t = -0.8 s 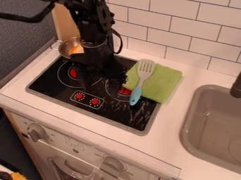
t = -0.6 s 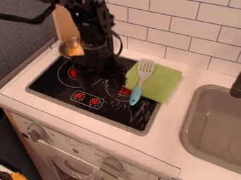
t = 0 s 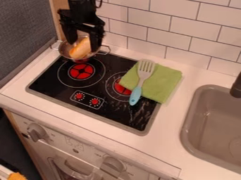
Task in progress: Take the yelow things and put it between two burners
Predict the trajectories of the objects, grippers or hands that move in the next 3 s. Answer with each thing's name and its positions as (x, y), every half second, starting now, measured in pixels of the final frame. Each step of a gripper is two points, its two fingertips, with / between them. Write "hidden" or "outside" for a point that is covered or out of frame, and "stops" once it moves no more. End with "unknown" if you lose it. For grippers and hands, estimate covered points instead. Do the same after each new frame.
yellow toy bread loaf: (87, 44) (87, 44) (84, 43) (74, 31) (76, 28) (95, 56) (92, 77)
black robot gripper: (72, 44)/(95, 51) (70, 45)/(88, 53) (71, 49)/(88, 56) (61, 39)/(80, 44) (62, 36)/(85, 42) (80, 64)/(106, 67) (79, 85)/(102, 88)

